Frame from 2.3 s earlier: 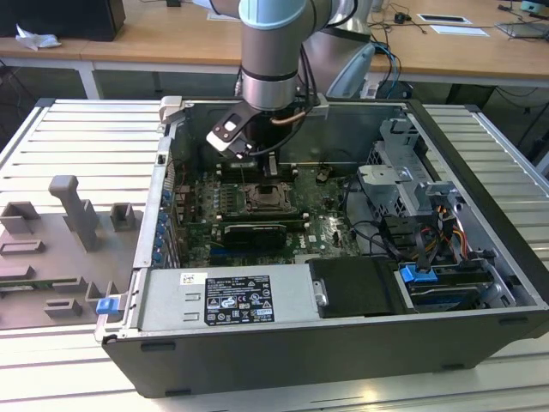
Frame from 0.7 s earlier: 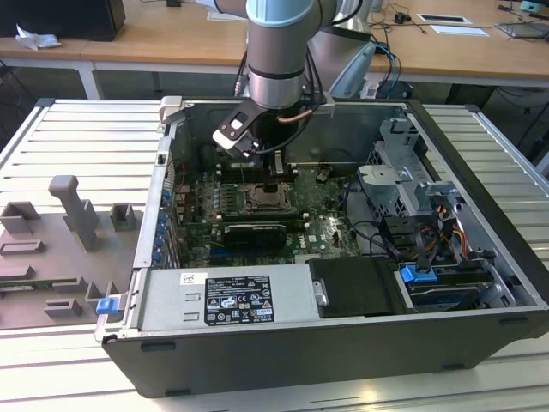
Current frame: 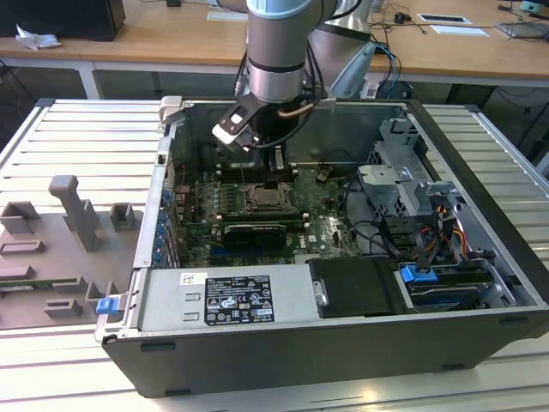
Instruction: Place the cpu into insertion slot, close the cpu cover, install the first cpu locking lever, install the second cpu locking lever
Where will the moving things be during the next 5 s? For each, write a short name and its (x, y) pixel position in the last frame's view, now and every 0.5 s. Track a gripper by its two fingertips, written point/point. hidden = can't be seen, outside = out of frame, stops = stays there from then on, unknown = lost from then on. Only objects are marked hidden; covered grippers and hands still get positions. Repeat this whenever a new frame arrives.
gripper: (271, 189)/(271, 189) (271, 184)/(271, 184) (272, 177)/(272, 177) (272, 174)/(272, 173) stops

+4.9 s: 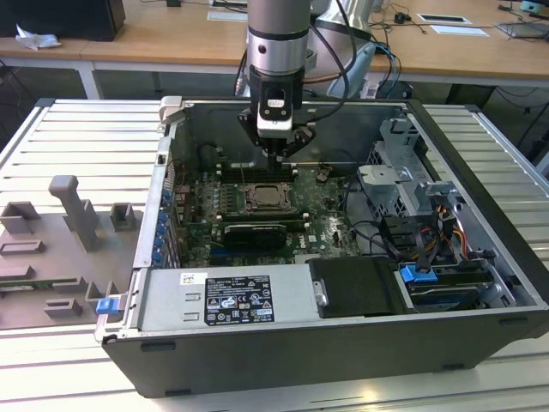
gripper: (275, 171)/(274, 171) (273, 171)/(273, 171) (272, 172)/(272, 171) (271, 169)/(271, 169) (270, 169)/(270, 169) (270, 169)/(270, 169) (269, 169)/(268, 169) (266, 169)/(266, 169) (258, 170)/(257, 170) (250, 170)/(250, 170) (241, 170)/(240, 170)

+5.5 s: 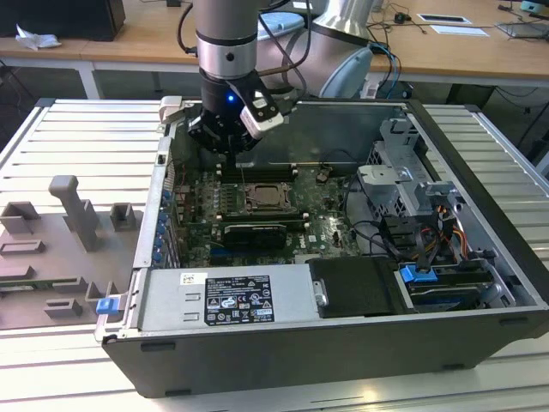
first metal cpu locking lever: (243, 174) (243, 174) (243, 174) (244, 174) (245, 173) (256, 175) (262, 176) stops
gripper: (232, 170)/(232, 170) (231, 166)/(231, 166) (231, 164)/(231, 164) (234, 163)/(234, 163) (240, 162)/(240, 162) (246, 162)/(246, 162) (254, 162)/(253, 162) (260, 163)/(259, 163) (260, 162)/(260, 162) (263, 166)/(263, 166) (267, 170)/(267, 170)

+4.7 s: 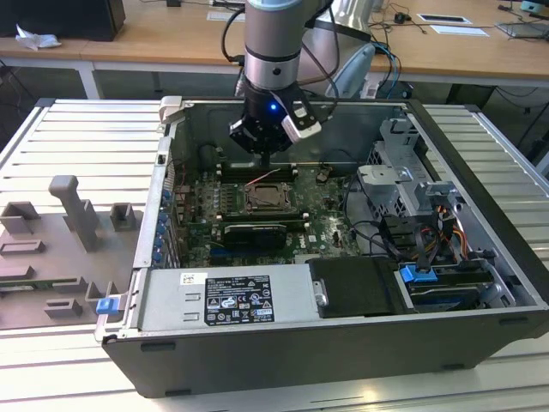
gripper: (265, 168)/(264, 168) (269, 171)/(268, 171) (271, 173)/(271, 173) (273, 176)/(273, 176) (274, 178)/(274, 178) (274, 179)/(274, 179) (274, 181)/(274, 181) (274, 183)/(274, 183) (274, 183)/(274, 183) (275, 180)/(274, 180) (275, 179)/(275, 179)

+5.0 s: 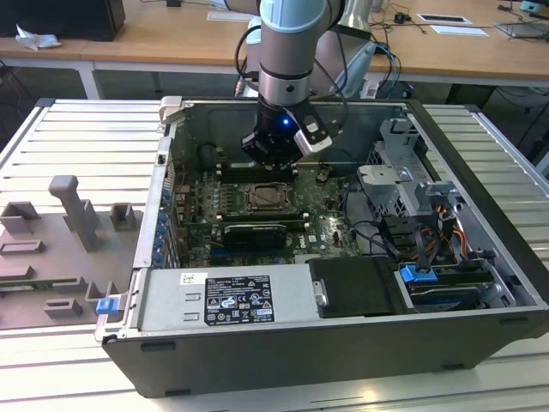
gripper: (275, 179)/(275, 179) (275, 179)/(275, 179) (275, 180)/(275, 180) (275, 181)/(275, 181) (275, 182)/(275, 182) (276, 178)/(275, 178) (276, 171)/(276, 171) (277, 175)/(277, 175) (278, 181)/(278, 181) (278, 186)/(278, 186) (279, 192)/(278, 192)

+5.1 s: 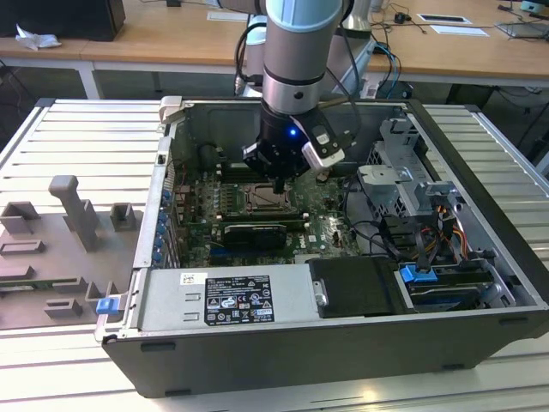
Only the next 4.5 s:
gripper: (279, 193)/(278, 193) (279, 195)/(279, 195) (279, 196)/(279, 196) (279, 198)/(279, 198) (278, 200)/(278, 201) (272, 202)/(272, 202) (263, 204)/(263, 204) (260, 207)/(260, 208) (255, 207)/(255, 208) (251, 209)/(250, 209)

